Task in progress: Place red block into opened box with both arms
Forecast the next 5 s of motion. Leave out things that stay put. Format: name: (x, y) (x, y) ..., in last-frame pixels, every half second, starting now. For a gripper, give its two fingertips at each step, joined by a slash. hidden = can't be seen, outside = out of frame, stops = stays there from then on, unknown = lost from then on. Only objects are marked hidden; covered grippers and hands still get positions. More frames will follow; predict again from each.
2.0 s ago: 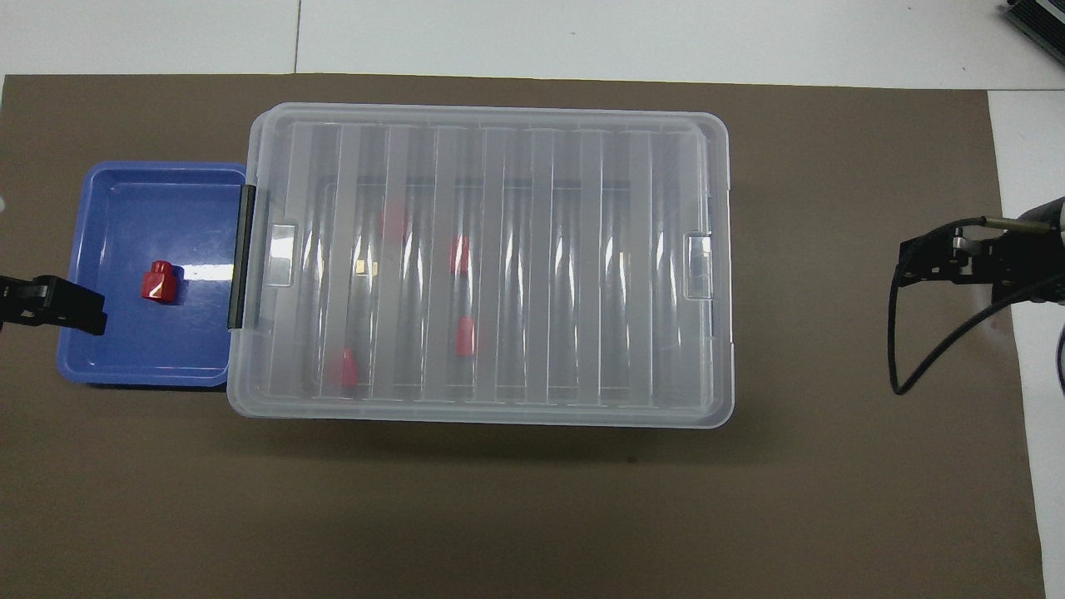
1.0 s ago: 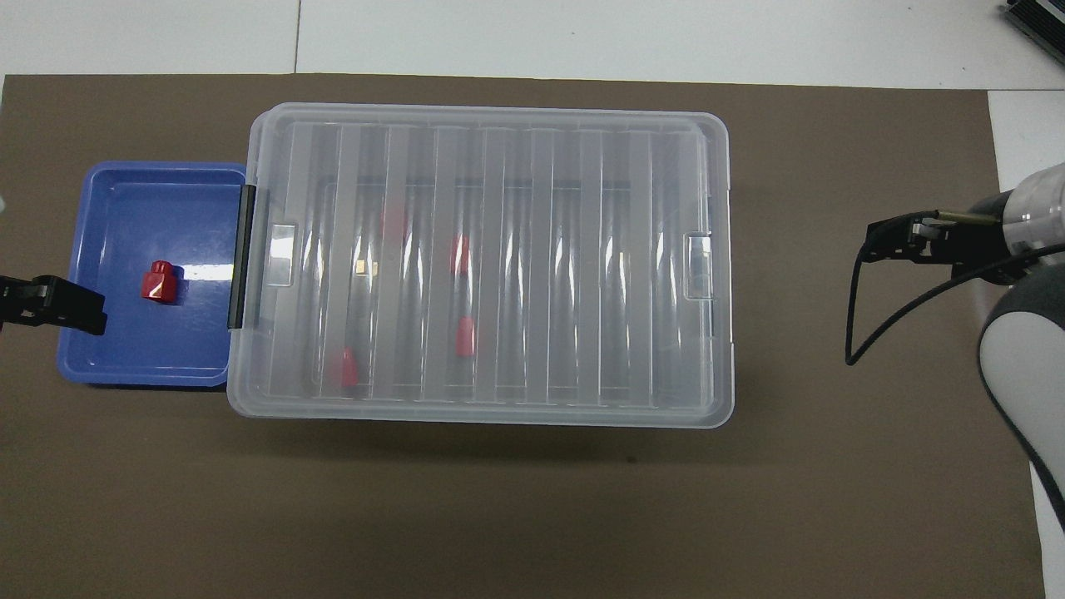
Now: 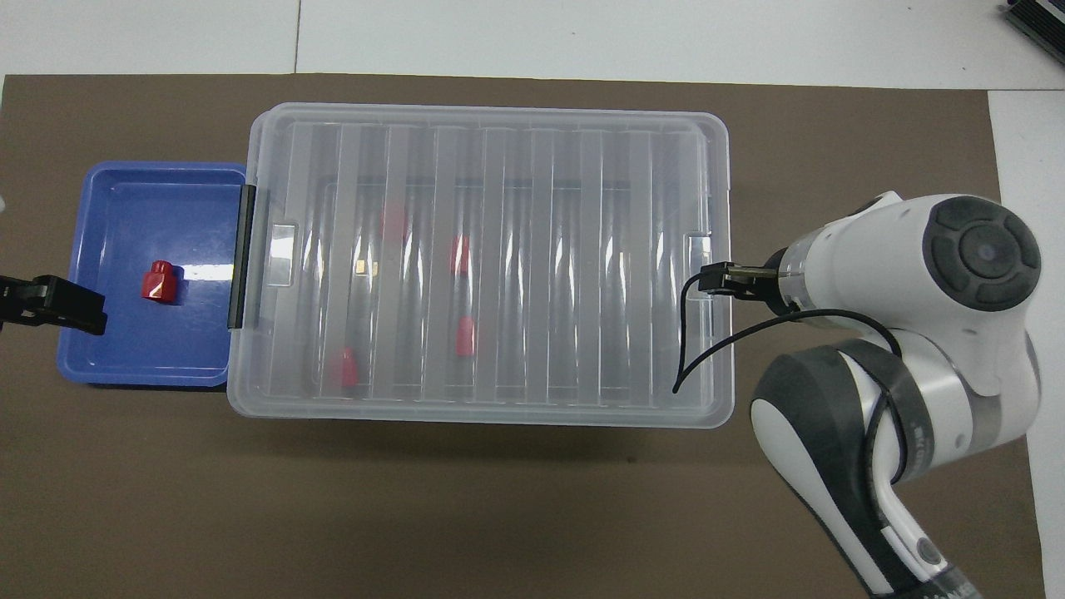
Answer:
clear ribbed plastic lid: (486, 265) (486, 265) (542, 265) (590, 265) (635, 265) (662, 266) (676, 265) stops
robot's left gripper: (93, 322)/outside (93, 322)/outside (93, 322)/outside (93, 322)/outside (93, 322)/outside (93, 322)/outside (86, 322)/outside (62, 299)/outside (74, 267)/outside (140, 254)/(68, 261) (163, 272)/(99, 277)
robot's right gripper: (787, 297)/(717, 286) (797, 311)/(726, 308) (837, 304)/(767, 308) (889, 296)/(821, 306) (930, 295)/(862, 308) (957, 295)/(889, 311) (971, 293)/(903, 307) (982, 289)/(912, 303) (974, 286)/(899, 286) (941, 288)/(860, 275) (976, 275)/(889, 256)

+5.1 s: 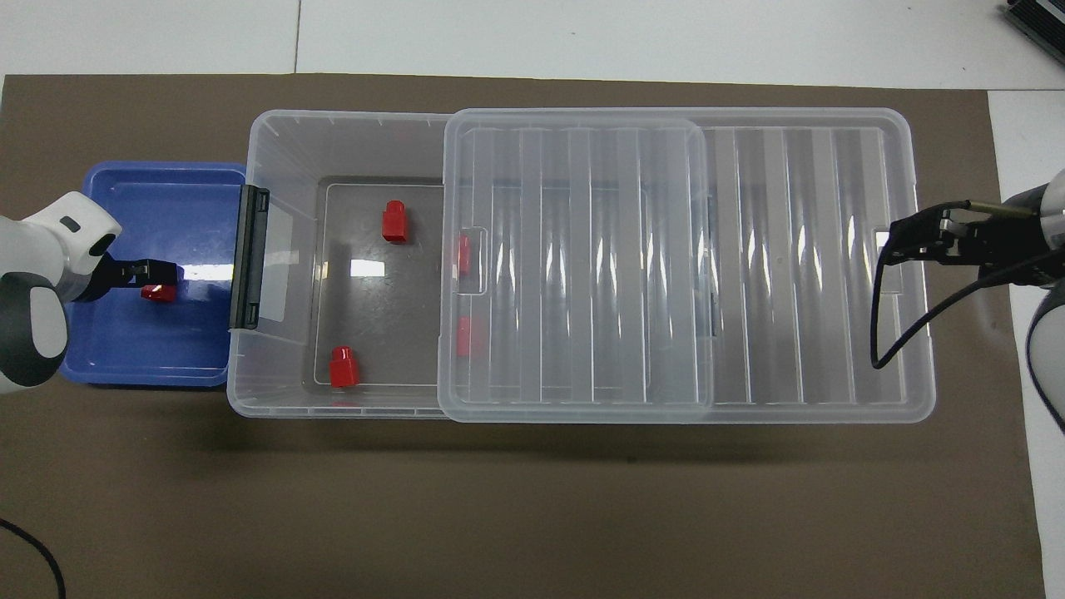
red block: (160, 283) (160, 283) (154, 280) (130, 267) (145, 242) (274, 244) (325, 261) (358, 283) (376, 295) stops
robot's left gripper: (166, 275)/(103, 280) (176, 278)/(117, 283) (167, 280)/(144, 282) (131, 260)/(106, 262) (160, 231)/(133, 241) (290, 218)/(265, 231) (344, 257)/(322, 267) (376, 284)/(356, 291) (382, 287)/(362, 293) (384, 280)/(348, 291) (321, 246)/(263, 268)
robot's right gripper: (984, 276)/(897, 256) (998, 270)/(910, 249) (998, 272)/(910, 251) (996, 272)/(908, 254) (996, 272)/(908, 254) (997, 267)/(913, 250) (988, 256)/(974, 252) (991, 263)/(990, 262) (972, 266)/(971, 265) (953, 271)/(952, 271) (911, 267)/(910, 267)

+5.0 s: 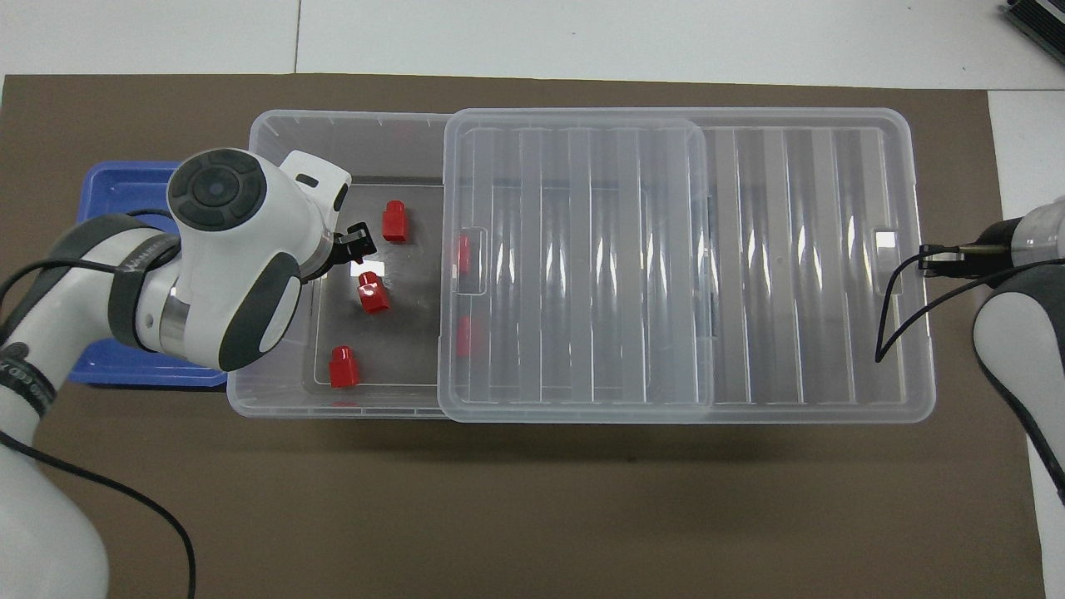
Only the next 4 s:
clear ribbed plastic lid: (684, 265) (567, 265) (517, 265) (494, 264) (474, 263) stops
robot's left gripper: (329, 248)/(273, 269) (136, 252)/(35, 270) (138, 294)/(36, 311) (101, 326)/outside (103, 326)/outside (105, 318)/(2, 322) stops
robot's right gripper: (914, 267)/(913, 267) (814, 267)/(814, 267) (758, 274)/(757, 274) (729, 278)/(729, 278) (739, 271)/(738, 271) (847, 270)/(824, 266) (982, 267)/(899, 249) (999, 283)/(912, 261) (993, 291)/(905, 272)

